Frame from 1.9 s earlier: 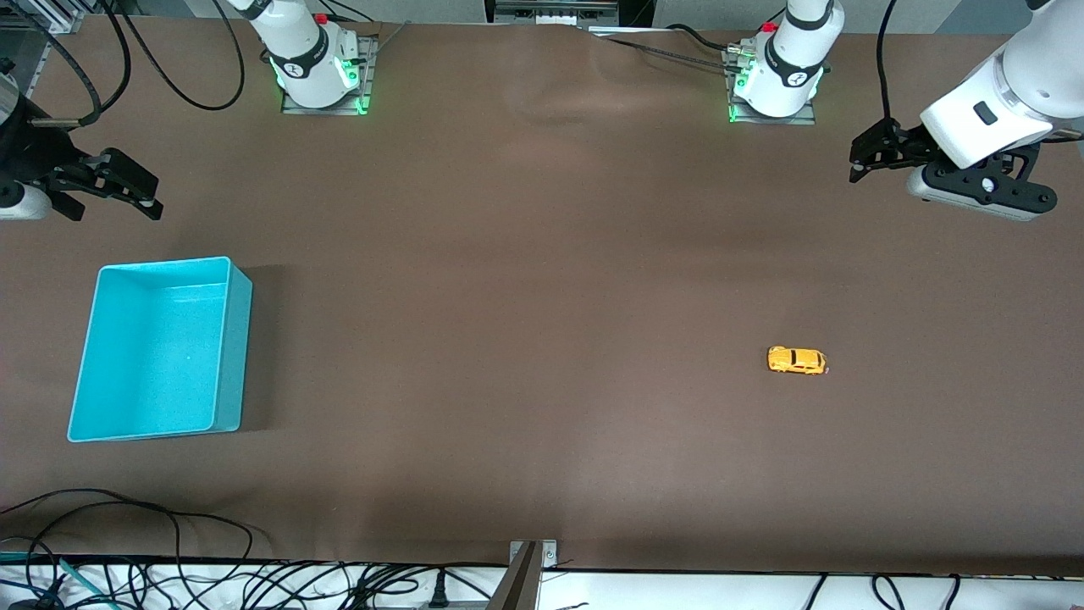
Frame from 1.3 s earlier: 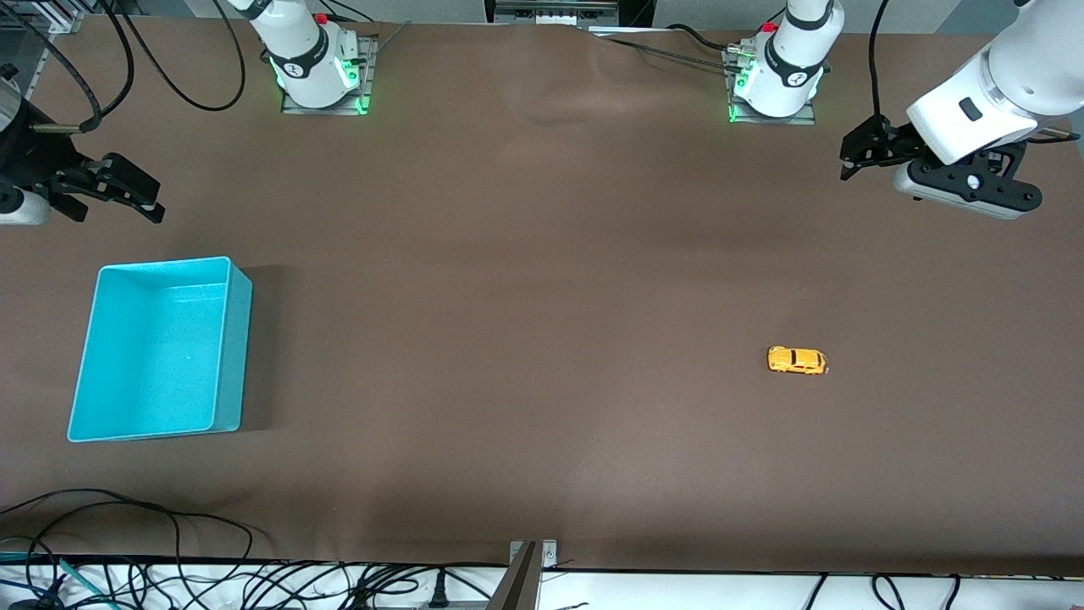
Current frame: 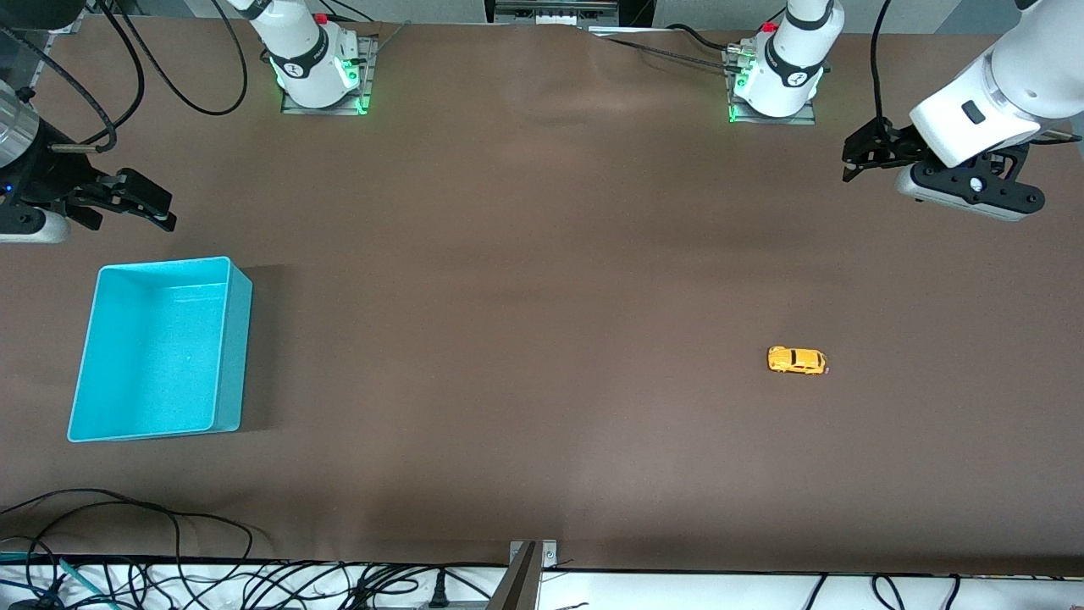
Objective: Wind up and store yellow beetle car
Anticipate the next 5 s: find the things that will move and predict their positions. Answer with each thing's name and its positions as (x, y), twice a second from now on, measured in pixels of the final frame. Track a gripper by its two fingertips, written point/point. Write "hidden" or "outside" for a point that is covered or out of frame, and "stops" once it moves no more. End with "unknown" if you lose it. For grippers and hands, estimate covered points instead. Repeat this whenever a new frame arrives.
robot's left gripper: (849, 175)/(915, 193) (845, 176)/(911, 195) (846, 177)/(912, 195) (848, 178)/(914, 195) (848, 178)/(914, 195) (848, 178)/(914, 196) (847, 180)/(913, 197) (830, 215)/(890, 242) (814, 258)/(860, 299) (814, 307)/(839, 355) (814, 340)/(825, 387)
robot's right gripper: (101, 224)/(169, 225) (107, 229)/(174, 230) (106, 229)/(173, 230) (105, 228)/(172, 229) (105, 228)/(172, 229) (106, 225)/(172, 227) (103, 222)/(170, 224) (96, 222)/(162, 224) (89, 224)/(156, 226) (77, 234)/(145, 238) (74, 237)/(141, 241)

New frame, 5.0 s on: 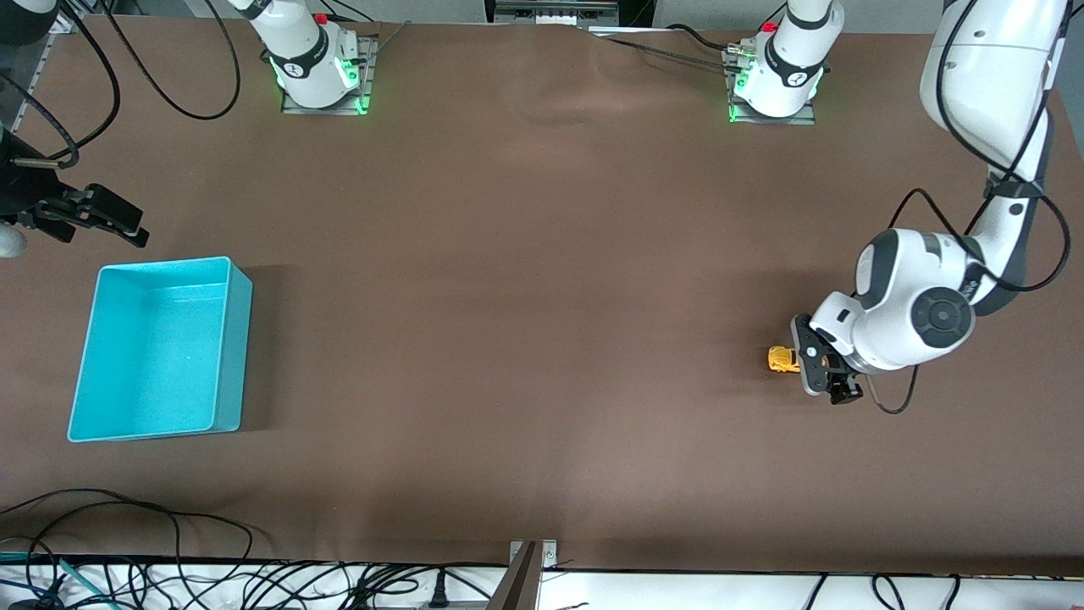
yellow toy beetle car: (796, 359) (796, 359) (795, 358) (794, 356) (796, 354) (843, 354) (895, 352) (930, 349) (937, 349) (935, 352) (879, 361)
robot's left gripper: (813, 340)/(824, 387) (799, 336)/(806, 379) (796, 339)/(801, 371) (796, 345)/(798, 366) (798, 345)/(800, 366) (837, 345)/(840, 366) (895, 343)/(897, 364) (932, 340)/(936, 361) (939, 340)/(942, 362) (938, 343)/(942, 364) (895, 357)/(897, 379)
robot's right gripper: (74, 237)/(141, 241) (73, 237)/(140, 241) (72, 237)/(139, 241) (71, 237)/(138, 241) (69, 236)/(137, 241) (69, 236)/(136, 241) (58, 236)/(125, 242) (58, 237)/(125, 242) (63, 243)/(130, 248) (83, 256)/(150, 258) (85, 262)/(151, 264)

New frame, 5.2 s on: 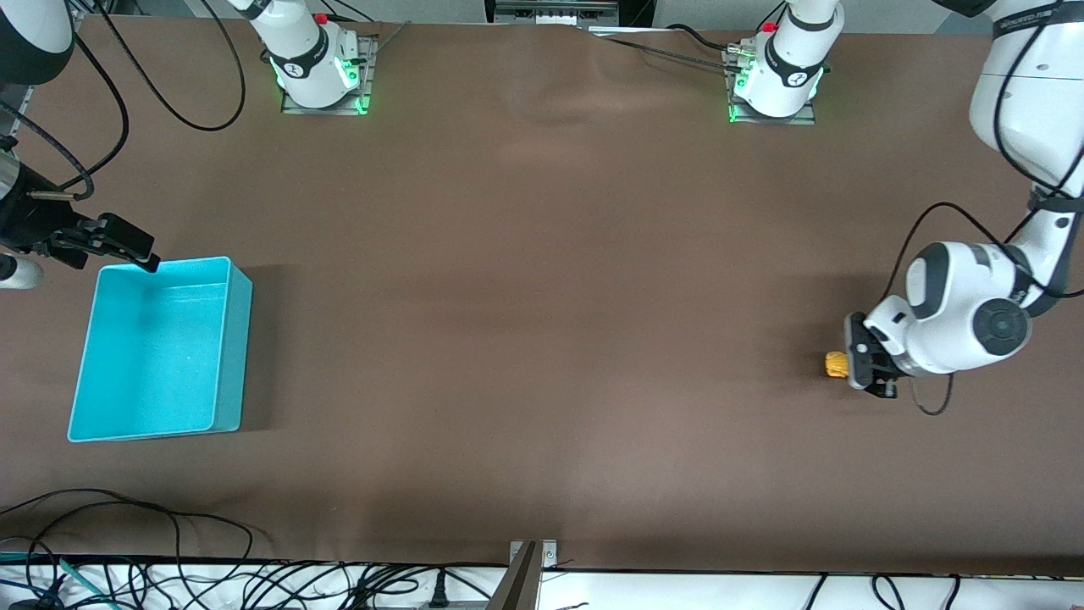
yellow toy beetle car: (854, 364) (830, 356) (868, 351) (916, 347) (933, 345) (913, 344) (847, 344) (626, 357) (368, 388) (285, 403) (285, 403)
robot's left gripper: (857, 355)/(859, 377) (825, 343)/(826, 364) (865, 341)/(868, 362) (923, 336)/(927, 357) (936, 335)/(941, 356) (937, 329)/(944, 359) (959, 319)/(970, 365) (961, 317)/(980, 366) (969, 314)/(1000, 361) (1014, 303)/(1061, 350) (1011, 288)/(1067, 326)
robot's right gripper: (87, 263)/(152, 266) (89, 265)/(154, 268) (94, 272)/(158, 276) (96, 275)/(160, 278) (98, 279)/(161, 282) (102, 281)/(165, 284) (102, 281)/(165, 285) (102, 282)/(165, 285) (109, 286)/(172, 289) (126, 290)/(187, 292) (162, 323)/(222, 305)

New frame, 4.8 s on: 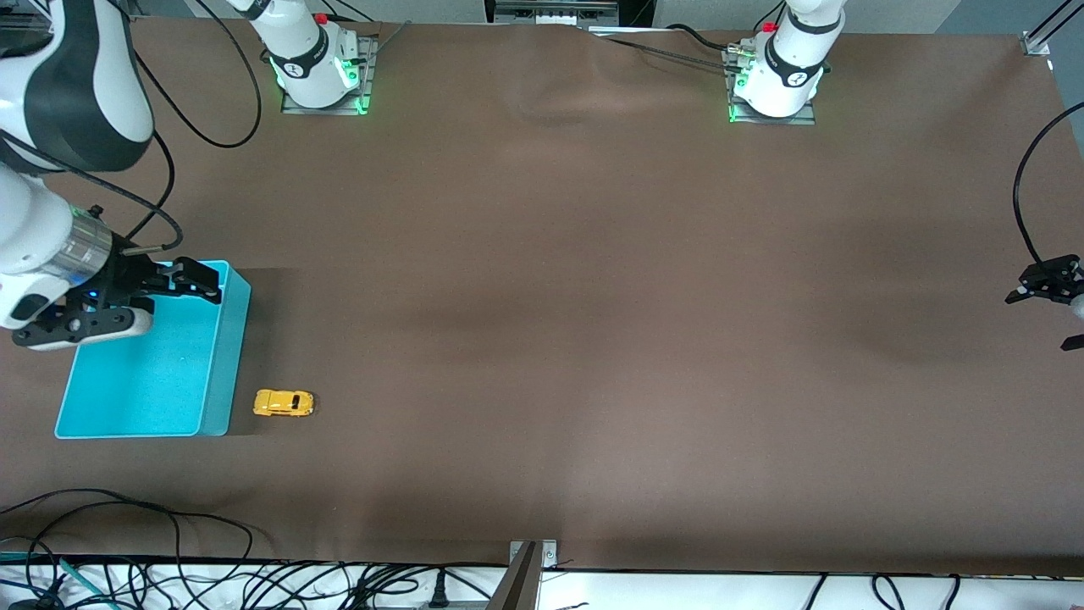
yellow toy beetle car: (285, 403) (285, 403) (285, 403) (285, 403) (285, 403) (285, 403) (285, 403) (285, 403) (287, 400) (287, 399) (261, 389)
robot's left gripper: (1012, 299)/(1064, 341) (982, 266)/(1045, 299) (893, 224)/(961, 246) (885, 201)/(957, 209) (877, 202)/(946, 210) (881, 190)/(950, 198) (880, 192)/(948, 199) stops
robot's right gripper: (153, 307)/(214, 297) (187, 346)/(242, 317) (226, 369)/(270, 332) (246, 380)/(280, 340) (261, 393)/(289, 352) (272, 403)/(296, 362) (268, 409)/(292, 367) (268, 413)/(292, 371) (276, 410)/(295, 376) (281, 408)/(291, 387) (253, 398)/(263, 375)

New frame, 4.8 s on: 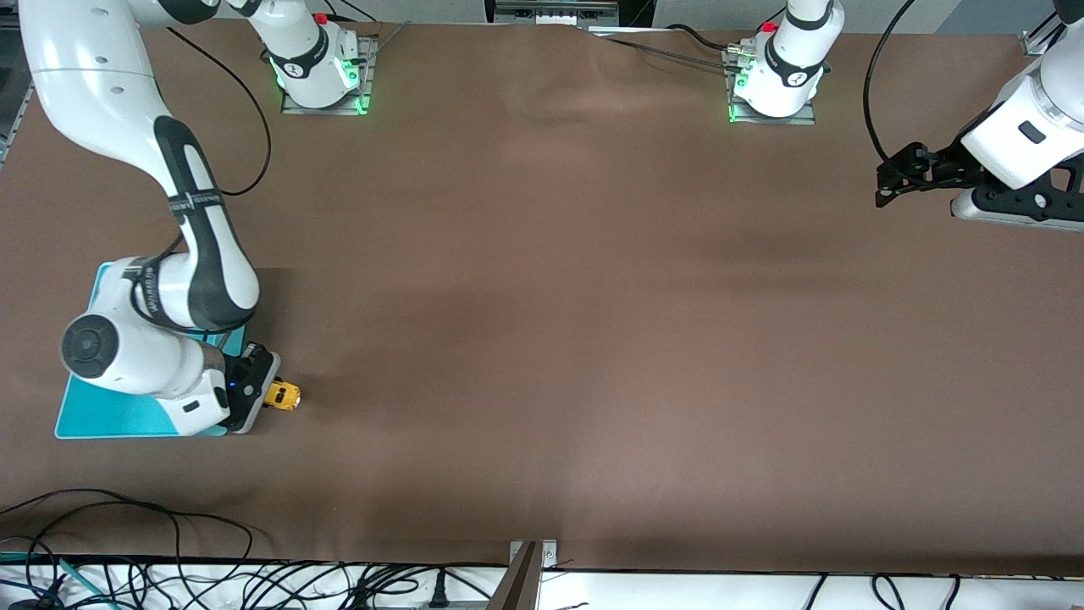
yellow toy beetle car: (273, 393) (238, 383) (181, 374) (172, 369) (173, 369) (179, 373) stops
robot's right gripper: (264, 402)/(274, 380) (228, 391)/(239, 367) (168, 385)/(177, 360) (160, 377)/(168, 353) (166, 378)/(172, 355) (178, 383)/(184, 361) (185, 384)/(191, 362) (174, 401)/(187, 355) (138, 395)/(160, 347) (121, 375)/(157, 330) (116, 347)/(167, 314)

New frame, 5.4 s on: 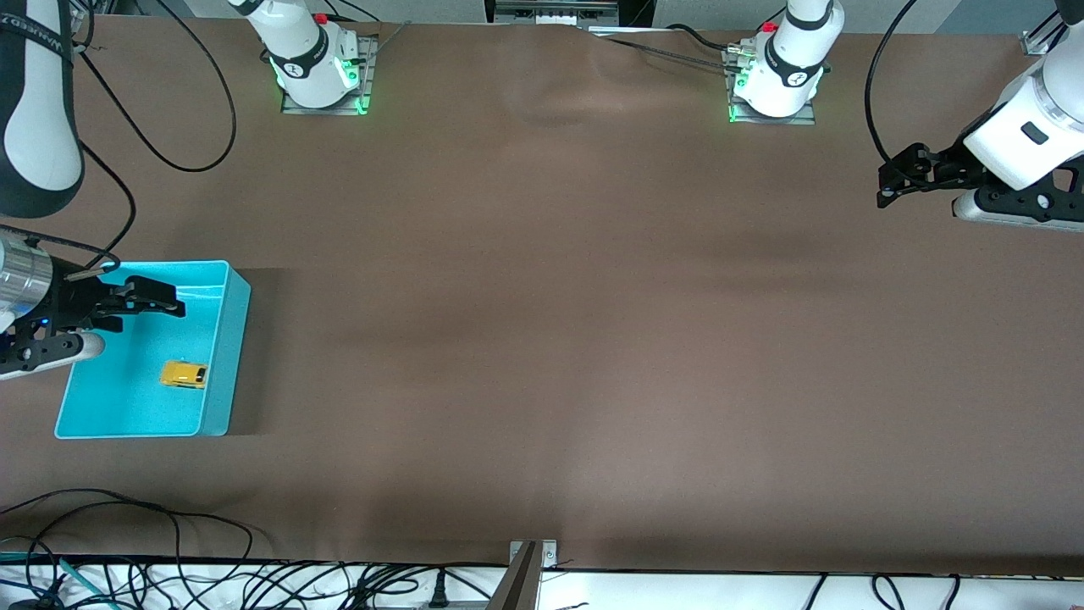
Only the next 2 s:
robot's right gripper: (123, 325)/(180, 310) (133, 294)/(193, 299) (139, 253)/(201, 261) (124, 239)/(186, 248) (117, 238)/(179, 247)

